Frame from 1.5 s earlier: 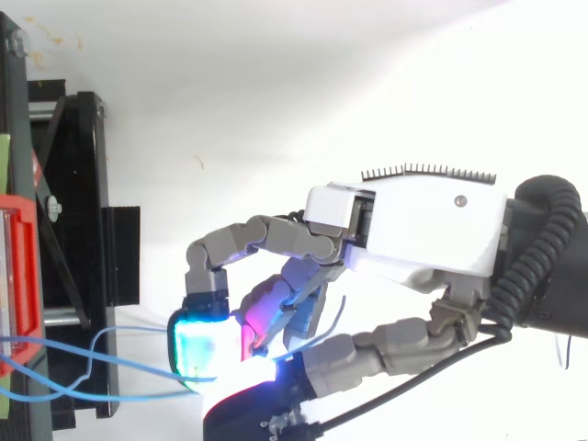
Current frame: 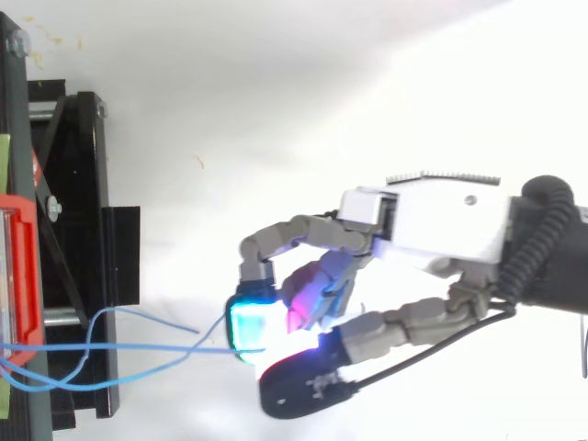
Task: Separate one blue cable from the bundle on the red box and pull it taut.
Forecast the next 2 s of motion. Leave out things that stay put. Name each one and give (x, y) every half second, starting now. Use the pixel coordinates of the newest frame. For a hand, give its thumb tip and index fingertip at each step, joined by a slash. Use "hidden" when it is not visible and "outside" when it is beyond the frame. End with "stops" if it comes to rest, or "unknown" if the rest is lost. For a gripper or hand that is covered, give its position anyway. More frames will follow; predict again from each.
blue cable: (184, 349) (195, 332) (207, 314) (211, 307) (211, 307)
robot hand with glowing fingertips: (266, 371)/(259, 349) (296, 354)/(287, 333) (326, 337)/(314, 316) (338, 331)/(325, 310) (338, 331)/(325, 310)

